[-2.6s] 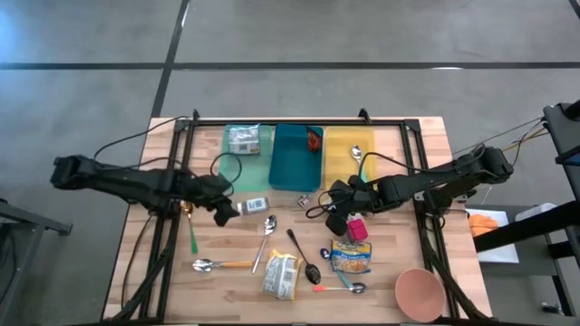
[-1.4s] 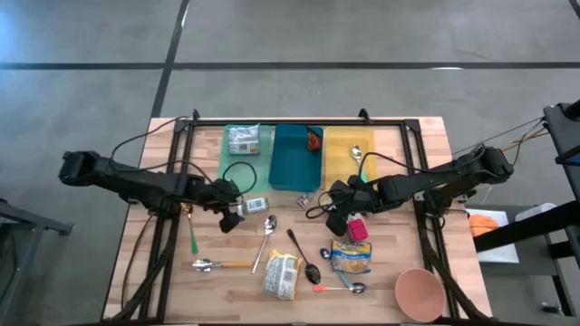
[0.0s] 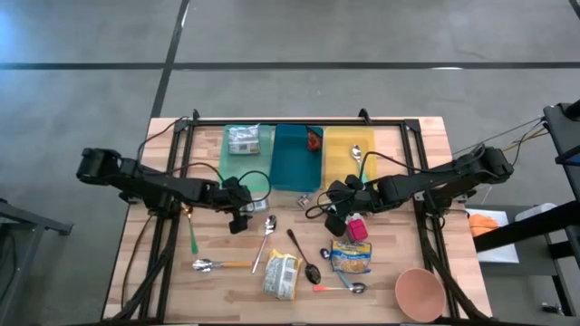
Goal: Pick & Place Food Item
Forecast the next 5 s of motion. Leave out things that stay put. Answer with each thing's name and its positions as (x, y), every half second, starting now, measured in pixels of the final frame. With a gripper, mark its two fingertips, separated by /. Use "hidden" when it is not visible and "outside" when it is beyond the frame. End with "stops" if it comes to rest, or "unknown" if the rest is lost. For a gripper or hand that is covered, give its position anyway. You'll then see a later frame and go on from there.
white-capped spice bottle: (253, 206) (254, 206) (254, 207) (256, 212) (270, 208) (282, 201) (287, 197) (287, 197) (287, 198) (289, 197) (291, 186)
robot's left gripper: (249, 199)/(253, 218) (250, 198)/(254, 217) (251, 206)/(253, 216) (251, 213)/(254, 223) (262, 219)/(266, 226) (281, 201)/(286, 205) (281, 203)/(286, 207) (284, 205)/(288, 208) (284, 206)/(288, 210) (284, 206)/(290, 211) (284, 186)/(293, 186)
robot's right gripper: (323, 212)/(329, 200) (323, 212)/(329, 200) (317, 215)/(319, 202) (317, 216)/(318, 202) (313, 217)/(312, 202) (304, 204)/(301, 189) (300, 205)/(295, 192) (297, 207)/(293, 193) (297, 205)/(293, 193) (296, 204)/(294, 193) (301, 192)/(304, 179)

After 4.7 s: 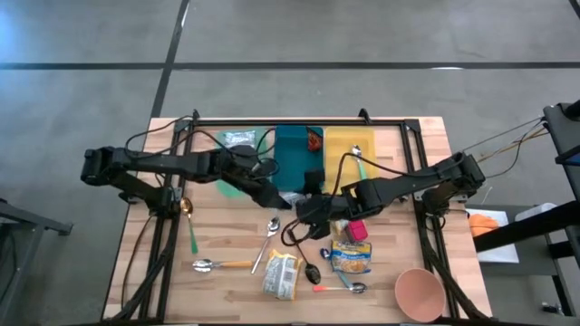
white-capped spice bottle: (289, 197) (292, 183) (291, 183) (294, 180) (294, 178) (291, 171) (288, 164) (285, 158) (283, 160) (280, 163) (279, 165)
robot's left gripper: (284, 203)/(291, 208) (285, 179)/(293, 178) (287, 177)/(294, 176) (288, 179)/(294, 179) (290, 181)/(294, 182) (290, 182)/(293, 183) (285, 174)/(290, 175) (277, 156)/(284, 158) (280, 161)/(289, 164) (272, 164)/(282, 168) (271, 162)/(281, 167)
robot's right gripper: (297, 203)/(296, 191) (301, 192)/(305, 180) (302, 189)/(306, 177) (301, 187)/(306, 174) (300, 186)/(305, 174) (300, 187)/(305, 173) (309, 181)/(323, 157) (321, 177)/(337, 154) (334, 174)/(351, 153) stops

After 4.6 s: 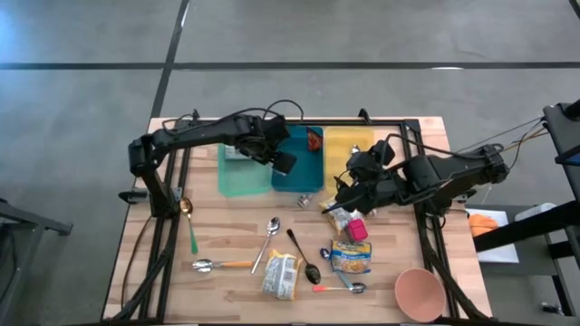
white-capped spice bottle: (279, 164) (279, 165) (282, 174) (281, 176) (281, 176) (277, 177) stops
robot's left gripper: (272, 162)/(282, 166) (272, 163)/(282, 167) (274, 172)/(284, 176) (273, 175)/(283, 179) (272, 174)/(282, 179) (269, 177)/(279, 182) stops

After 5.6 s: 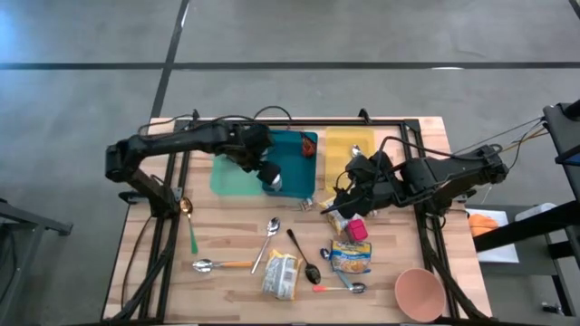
yellow and white snack bag: (341, 216) (341, 214) (341, 213) (341, 213) (341, 213) (343, 212) (342, 213) (341, 214) (330, 216) (309, 232) (304, 238)
robot's left gripper: (259, 169)/(270, 176) (253, 177)/(261, 186) (240, 183)/(248, 190) (239, 181)/(247, 189) (239, 181)/(246, 189) (239, 181)/(246, 190) (239, 181)/(246, 190) (239, 181)/(246, 190) (239, 181)/(246, 190) (240, 185)/(246, 194) (240, 186)/(245, 196)
robot's right gripper: (334, 188)/(351, 169) (340, 224)/(346, 199) (338, 240)/(336, 215) (342, 242)/(337, 219) (343, 240)/(336, 219) (342, 237)/(335, 216) (340, 229)/(336, 217) (337, 224)/(336, 223) (331, 227)/(331, 226) (321, 228)/(321, 228) (322, 231)/(322, 231)

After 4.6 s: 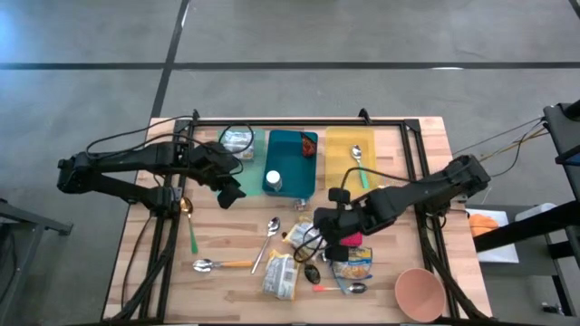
robot's right gripper: (321, 226)/(321, 226) (322, 234)/(322, 232) (311, 246)/(320, 231) (310, 245)/(318, 229) (315, 240)/(320, 228) (317, 235)/(317, 234) (317, 229)/(317, 229) (311, 236)/(314, 231) (308, 245)/(319, 225) (311, 248)/(320, 228) (312, 243)/(317, 232)

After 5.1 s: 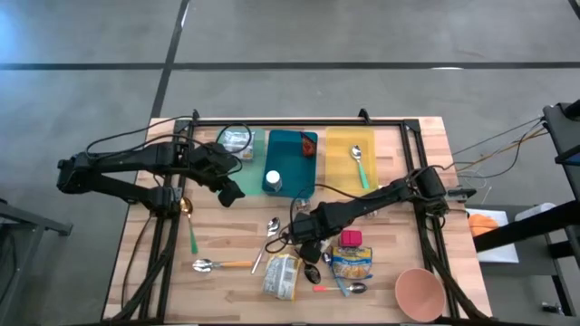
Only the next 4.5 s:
yellow and white snack bag: (312, 237) (312, 236) (311, 235) (306, 226) (302, 218) (298, 211) (296, 208) (293, 206) (288, 202) (279, 197)
robot's left gripper: (238, 188)/(244, 196) (238, 188)/(244, 196) (238, 188)/(244, 196) (239, 188)/(246, 195) (258, 192)/(264, 192) (268, 200)/(274, 198) (273, 204)/(281, 202) (276, 202)/(284, 200) stops
robot's right gripper: (313, 243)/(317, 233) (314, 239)/(316, 234) (316, 236)/(316, 236) (315, 230)/(315, 230) (313, 213)/(313, 213) (311, 210)/(311, 210) (308, 207)/(308, 207) (307, 207)/(308, 207) (301, 201)/(301, 201) (292, 196)/(292, 196)

